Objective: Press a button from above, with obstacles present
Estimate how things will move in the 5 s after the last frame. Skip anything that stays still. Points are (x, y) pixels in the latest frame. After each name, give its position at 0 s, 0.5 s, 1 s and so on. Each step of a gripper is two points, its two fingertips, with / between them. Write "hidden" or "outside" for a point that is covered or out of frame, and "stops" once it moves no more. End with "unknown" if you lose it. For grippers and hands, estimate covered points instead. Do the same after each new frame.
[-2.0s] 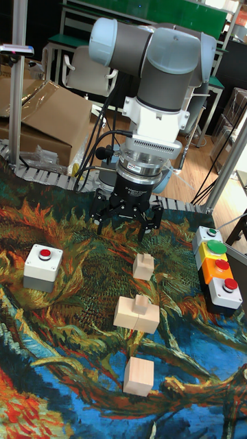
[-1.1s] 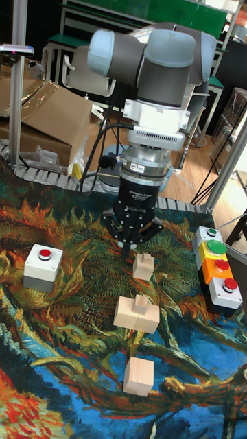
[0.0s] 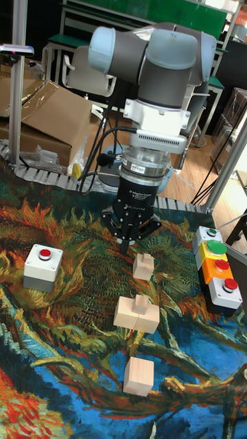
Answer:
black two-finger gripper: (122, 253)/(125, 254) (118, 254)/(122, 255) (114, 255)/(118, 255) (107, 252)/(112, 253) (101, 250)/(107, 251) (93, 248)/(99, 249) (85, 246)/(90, 247) (77, 246)/(81, 247) (67, 250)/(71, 251) (62, 252)/(66, 253) (57, 254)/(60, 255)

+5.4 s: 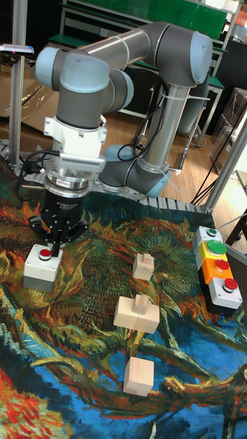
black two-finger gripper: (53, 256)/(56, 257) (45, 257)/(49, 257) (45, 258)/(48, 258) (47, 256)/(50, 256) (49, 256)/(53, 256) (50, 256)/(54, 257) (51, 256)/(54, 256) (49, 256)/(52, 256) (47, 256)/(50, 256) (45, 256)/(49, 256) (45, 255)/(49, 255)

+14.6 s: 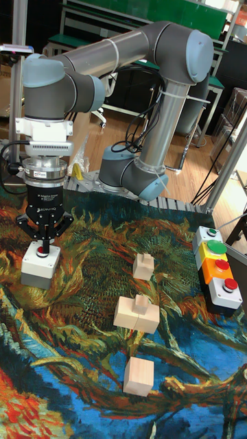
black two-finger gripper: (44, 253)/(48, 253) (45, 255)/(49, 255) (44, 254)/(48, 254) (44, 252)/(47, 253) (45, 250)/(49, 251) (47, 249)/(51, 249) (53, 251)/(56, 251) (64, 257)/(68, 258) (75, 268)/(78, 268) (85, 281)/(88, 282) (88, 286)/(92, 287)

